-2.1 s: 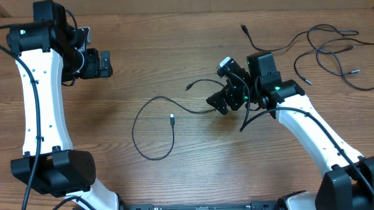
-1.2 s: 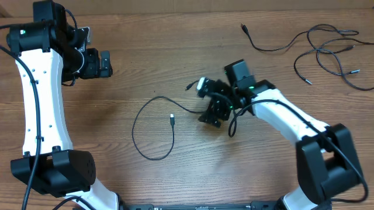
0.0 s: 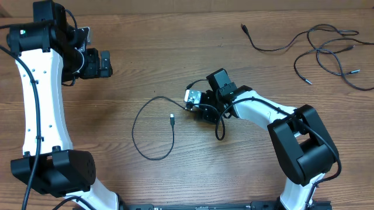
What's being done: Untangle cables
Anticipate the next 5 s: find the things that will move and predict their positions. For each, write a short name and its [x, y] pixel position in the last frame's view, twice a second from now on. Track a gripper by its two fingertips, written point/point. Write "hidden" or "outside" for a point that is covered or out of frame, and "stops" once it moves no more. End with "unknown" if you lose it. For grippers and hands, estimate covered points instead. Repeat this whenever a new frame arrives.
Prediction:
black USB cable: [182, 112] [182, 111] [181, 107] [198, 88] [248, 81] [293, 84] [308, 88] [324, 91] [334, 94] stops
robot's right gripper: [197, 117]/[198, 108] [198, 114]/[198, 114] [197, 97]/[197, 97] [210, 69]/[210, 69] [283, 65]/[283, 65] [358, 76]/[358, 76] outside outside outside outside outside

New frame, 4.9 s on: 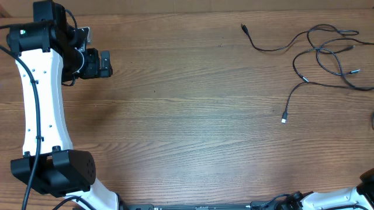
robot's left gripper: [82, 76]/[113, 72] [82, 76]/[113, 72] [81, 76]/[113, 72] [82, 76]/[113, 72] [82, 76]/[113, 72] [82, 76]/[113, 72] [82, 76]/[113, 72] [81, 76]/[113, 72] [82, 76]/[113, 72] [82, 76]/[113, 72] [97, 72]/[129, 73]
robot's right gripper: outside outside outside outside [319, 49]/[348, 61] [306, 53]/[335, 63] stops

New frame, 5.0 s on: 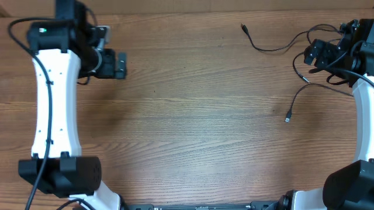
robot's left gripper: [97, 72]/[129, 73] [100, 40]/[139, 49] [84, 50]/[130, 63] [79, 92]/[123, 99] [97, 112]/[133, 117] [106, 123]/[136, 123] stops
robot's right gripper: [306, 53]/[335, 63] [306, 53]/[335, 63] [306, 53]/[335, 63] [306, 53]/[335, 63] [306, 53]/[335, 63] [306, 53]/[335, 63] [306, 53]/[335, 63] [306, 53]/[335, 63] [306, 53]/[335, 63] [306, 53]/[335, 63] [304, 41]/[334, 49]

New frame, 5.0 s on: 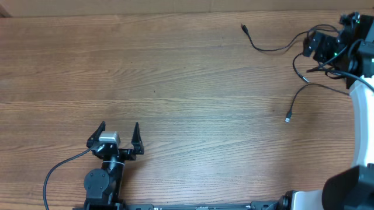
robot's right gripper: [304, 41]/[334, 49] [280, 44]/[311, 45] [276, 93]/[307, 91] [272, 108]/[302, 107] [267, 120]/[295, 120] [268, 119]/[296, 119] [273, 117]/[303, 116] stops

